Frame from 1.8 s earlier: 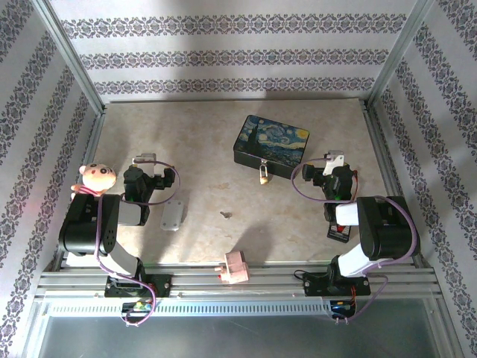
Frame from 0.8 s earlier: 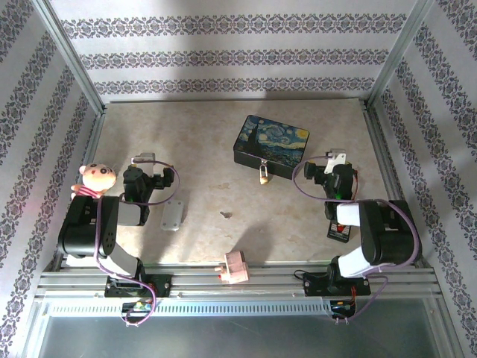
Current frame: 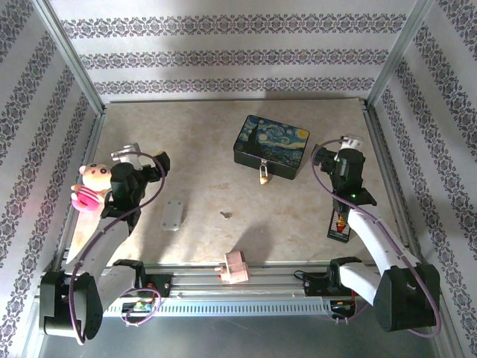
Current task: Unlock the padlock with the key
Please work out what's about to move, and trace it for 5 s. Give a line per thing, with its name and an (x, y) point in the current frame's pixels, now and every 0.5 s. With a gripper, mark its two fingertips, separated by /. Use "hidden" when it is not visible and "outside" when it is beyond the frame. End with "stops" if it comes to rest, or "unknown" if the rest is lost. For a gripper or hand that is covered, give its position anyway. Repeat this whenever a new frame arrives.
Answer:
small metal key: (226, 215) (226, 215) hidden hidden hidden hidden hidden (229, 198) (231, 187) stops
robot's left gripper: (137, 158)/(162, 153) (167, 181)/(189, 174) (157, 182)/(179, 171) (152, 185)/(174, 171) (152, 186)/(173, 172) (152, 187)/(173, 173) (154, 186)/(175, 173) (175, 175)/(194, 169) (210, 181)/(217, 179) (220, 185)/(224, 184) (224, 176)/(227, 176)
robot's right gripper: (321, 146)/(348, 154) (275, 179)/(295, 179) (228, 208)/(239, 204) (223, 216)/(230, 215) (224, 218)/(229, 217) (228, 217)/(233, 216) (231, 215)/(231, 215) (234, 197)/(234, 197) (232, 187)/(232, 187) stops

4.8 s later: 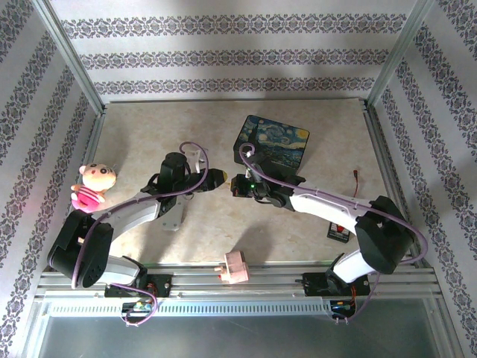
small metal key: (231, 186) (232, 186) (231, 184) (229, 181) (224, 172) hidden hidden hidden (226, 184) (223, 186) (228, 189)
robot's left gripper: (224, 177)/(227, 176) (225, 176)/(228, 176) (227, 180)/(229, 180) (226, 178)/(226, 178) (220, 171)/(220, 171) (219, 178)/(219, 178) (220, 180)/(220, 180) (215, 177)/(221, 175) (206, 165)/(214, 163) (216, 164)/(221, 165) (219, 167)/(221, 170)
robot's right gripper: (232, 186)/(232, 186) (233, 185)/(233, 185) (232, 184)/(232, 184) (235, 184)/(238, 185) (233, 188)/(241, 185) (217, 188)/(225, 181) (218, 184)/(222, 181) (220, 182)/(220, 182) (227, 180)/(227, 180) (224, 186)/(224, 186) (229, 189)/(229, 189)

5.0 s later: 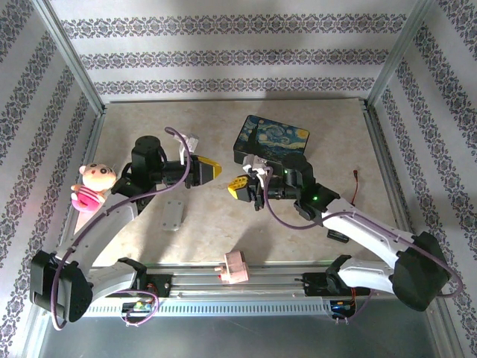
small metal key: (228, 189) (226, 194) (225, 192) (224, 189) (224, 189) hidden hidden (227, 175) (228, 164) (228, 160) (227, 158)
robot's left gripper: (219, 166)/(221, 169) (225, 173)/(224, 177) (228, 182)/(227, 188) (228, 176)/(229, 182) (230, 178)/(230, 182) (231, 181)/(231, 184) (231, 183)/(231, 183) (227, 173)/(227, 173) (229, 160)/(229, 160) (228, 157)/(228, 157) (227, 153)/(227, 153)
robot's right gripper: (228, 189)/(228, 189) (228, 196)/(228, 196) (225, 191)/(225, 191) (225, 192)/(225, 192) (224, 192)/(224, 192) (224, 192)/(224, 192) (224, 193)/(225, 191) (226, 186)/(227, 177) (227, 168)/(230, 164) (228, 163)/(229, 160) (226, 161)/(227, 159)

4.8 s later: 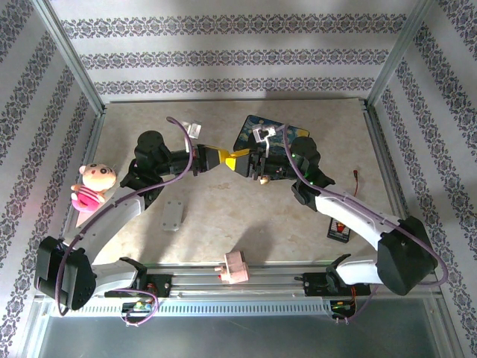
small metal key: (227, 159) (227, 158) (226, 157) (226, 157) (226, 157) (226, 156) (238, 154) (283, 159) (306, 166) hidden hidden
Starry Night tin box: (271, 146) (271, 146) (271, 146) (271, 146) (271, 146) (271, 146) (271, 146) (271, 146) (271, 146) (270, 146) (262, 148)
robot's left gripper: (228, 154)/(228, 154) (227, 152)/(227, 152) (226, 152)/(226, 152) (225, 151)/(225, 151) (224, 151)/(224, 151) (223, 149)/(224, 150) (206, 139)/(217, 141) (199, 137)/(219, 134) (226, 140)/(243, 137) (236, 141)/(249, 138) (231, 146)/(239, 144)
robot's right gripper: (226, 161)/(227, 159) (226, 162)/(227, 160) (227, 162)/(227, 161) (226, 162)/(227, 161) (227, 162)/(227, 161) (227, 161)/(227, 161) (236, 157)/(236, 157) (290, 163)/(290, 163) (314, 164)/(314, 164) (310, 155)/(310, 155) (300, 148)/(300, 148)

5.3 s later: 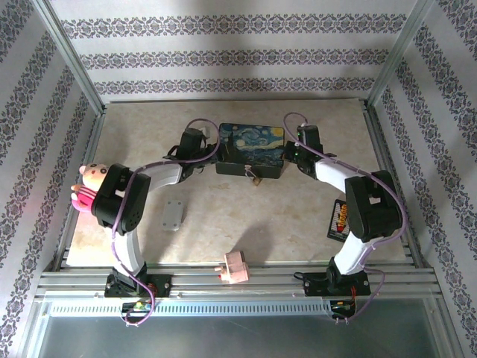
small metal key: hidden hidden (266, 169) (275, 175) (279, 182) (280, 182) (282, 187) stops
Starry Night tin box: (250, 151) (232, 160) (228, 169) (228, 169) (228, 169) (230, 166) stops
brass padlock: (254, 178) (236, 188) (233, 198) hidden hidden hidden hidden hidden hidden hidden (244, 194)
robot's left gripper: (217, 154)/(226, 151) (198, 166)/(212, 160) (189, 179)/(208, 170) (209, 204)/(224, 202) (228, 199)/(241, 199) (235, 194)/(248, 195) (235, 199)/(244, 200) (234, 203)/(242, 203) (233, 199)/(239, 199) (236, 200)/(239, 199) (238, 201)/(244, 200)
robot's right gripper: (285, 150)/(285, 150) (267, 159)/(267, 159) (271, 160)/(271, 160) (282, 168)/(282, 168) (284, 174)/(284, 174) (283, 174)/(283, 174) (285, 179)/(285, 179) (284, 178)/(284, 178) (284, 178)/(284, 178) (283, 178)/(283, 178) (279, 190)/(279, 190)

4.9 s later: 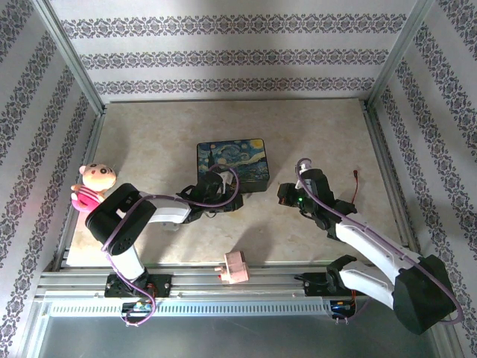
small metal key: (279, 186) (279, 186) (280, 185) (281, 184) (281, 183) (279, 189) (269, 199) (257, 204) (253, 208) stops
Starry Night tin box: (233, 167) (233, 167) (233, 166) (233, 165) (233, 165) (232, 165) (232, 163) (232, 159) stops
robot's left gripper: (239, 201)/(242, 201) (226, 198)/(242, 197) (227, 192)/(250, 193) (225, 197)/(240, 199) (225, 201)/(239, 202) (227, 200)/(235, 200) (228, 199)/(235, 199) (236, 197)/(242, 195) (240, 193)/(246, 191) stops
robot's right gripper: (279, 189)/(279, 189) (280, 189)/(280, 189) (280, 189)/(280, 189) (281, 187)/(281, 187) (281, 187)/(281, 187) (281, 192)/(281, 192) (270, 204)/(270, 204) (259, 206)/(259, 206) (253, 209)/(253, 209) (248, 209)/(248, 209) (247, 205)/(247, 205)

